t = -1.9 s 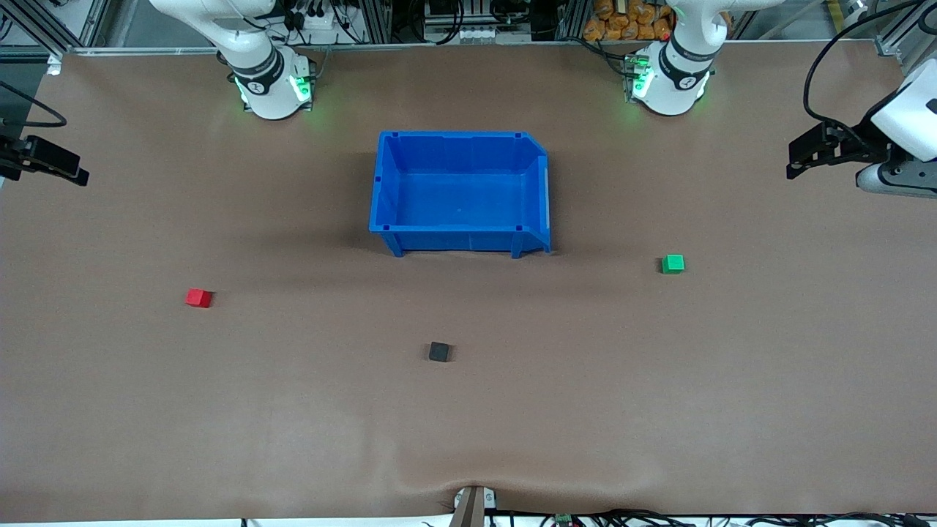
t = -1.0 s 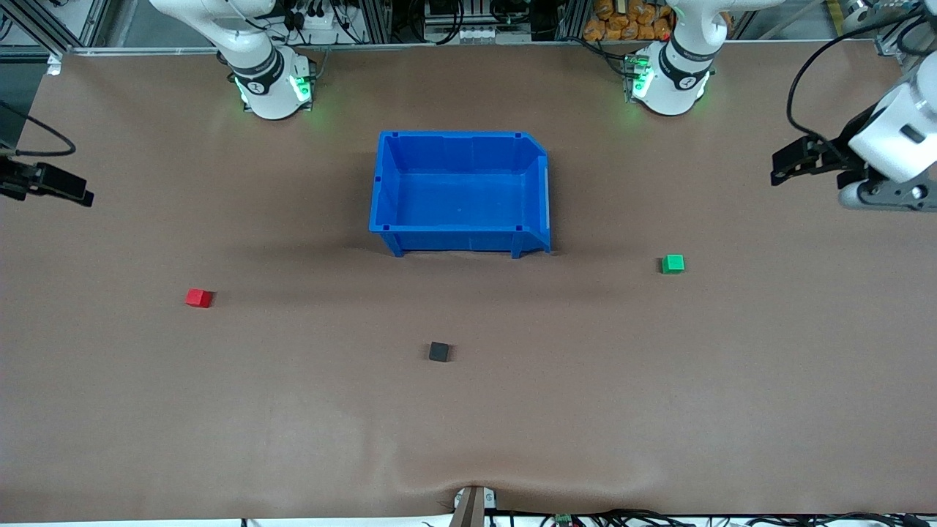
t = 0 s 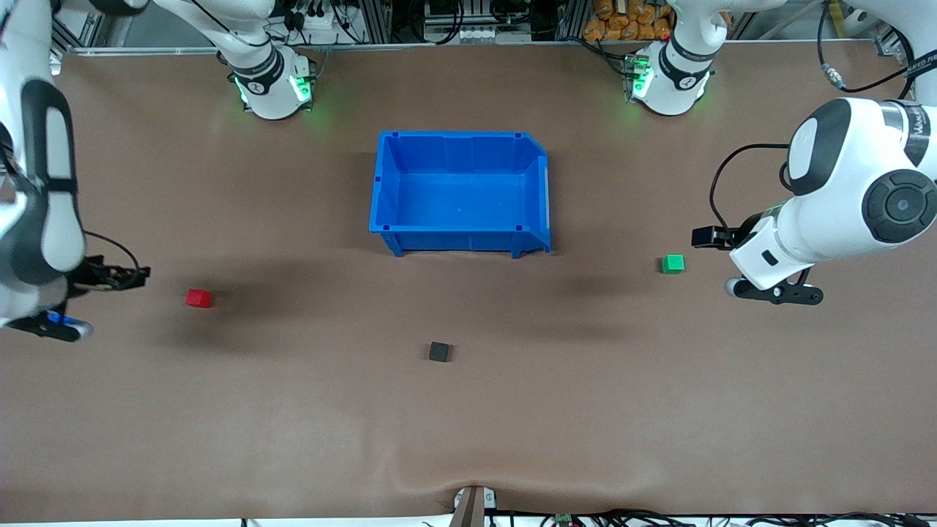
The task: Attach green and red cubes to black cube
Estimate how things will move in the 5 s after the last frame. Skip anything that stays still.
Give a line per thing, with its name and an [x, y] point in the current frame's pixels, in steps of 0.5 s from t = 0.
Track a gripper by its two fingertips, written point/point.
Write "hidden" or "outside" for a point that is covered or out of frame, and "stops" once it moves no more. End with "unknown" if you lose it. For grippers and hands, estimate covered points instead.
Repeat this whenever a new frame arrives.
red cube: [199, 299] [198, 298] [197, 297] [228, 301] [301, 321] [372, 340] [406, 344] [421, 344] [430, 345] stops
green cube: [672, 263] [672, 263] [672, 263] [672, 263] [671, 263] [673, 274] [668, 296] [652, 316] [632, 331] [609, 340] [569, 345]
robot's left gripper: [701, 247]/[751, 251] [696, 261]/[741, 263] [668, 267]/[707, 269] [661, 267]/[697, 268] [658, 268]/[691, 269] [667, 279]/[682, 279] [666, 308]/[680, 302] [655, 331]/[664, 319] [628, 342]/[634, 327] [619, 354]/[621, 336] [570, 349]/[571, 332]
robot's right gripper: [103, 261]/[146, 272] [149, 292]/[186, 300] [173, 299]/[203, 305] [209, 298]/[223, 305] [306, 316]/[312, 332] [379, 335]/[378, 352] [409, 338]/[406, 354] [420, 337]/[418, 354] [436, 331]/[432, 355] [430, 318]/[429, 356] [341, 315]/[348, 360]

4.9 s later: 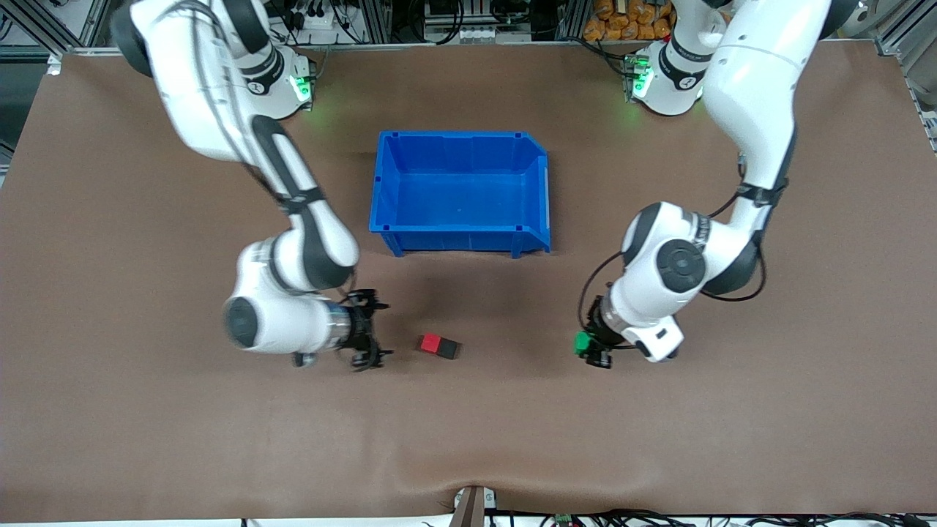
green cube: [583, 344] [534, 349] [489, 353] [475, 353] [467, 351] stops
robot's left gripper: [585, 353]/[585, 335] [529, 351]/[531, 334] [489, 365]/[493, 350] [477, 369]/[481, 355] [468, 362]/[472, 348] [464, 360]/[469, 345] [463, 368]/[473, 336] [492, 385]/[500, 350] [574, 383]/[582, 344] [627, 356]/[651, 323] [674, 334]/[706, 303]
robot's right gripper: [382, 309]/[386, 352] [228, 323]/[240, 369] [71, 251]/[112, 272] [19, 174]/[74, 180] outside/[44, 174] outside/[41, 155] outside/[42, 154] outside/[43, 154] outside/[44, 154] stops

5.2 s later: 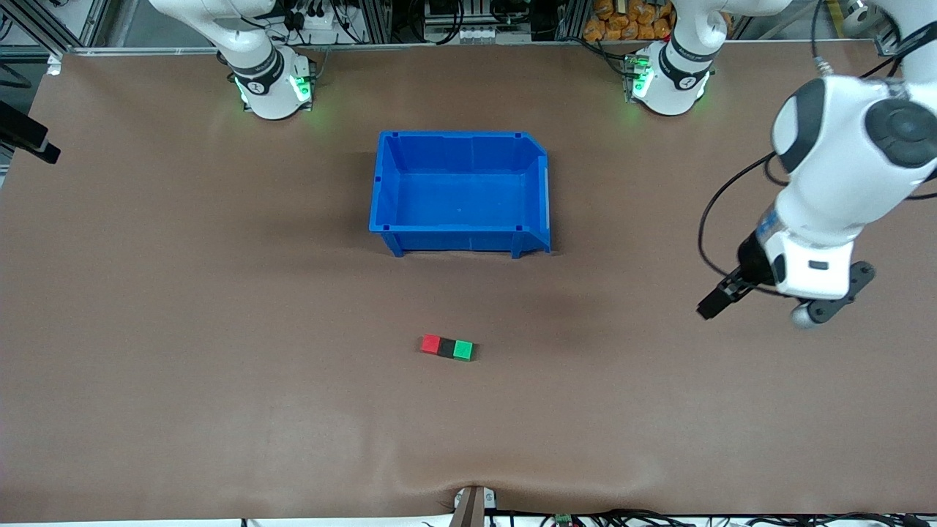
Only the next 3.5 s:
robot's left gripper: [709, 315]/[745, 285] [763, 241]/[816, 225] [773, 184]/[834, 181] [794, 164]/[858, 169] [792, 169]/[856, 174] stops
robot's right gripper: outside/[52, 156] [21, 173]/[86, 180] [20, 180]/[82, 180] [17, 182]/[76, 177] [20, 180]/[78, 175] [22, 178]/[80, 173] [26, 175]/[83, 170] [32, 169]/[87, 164]

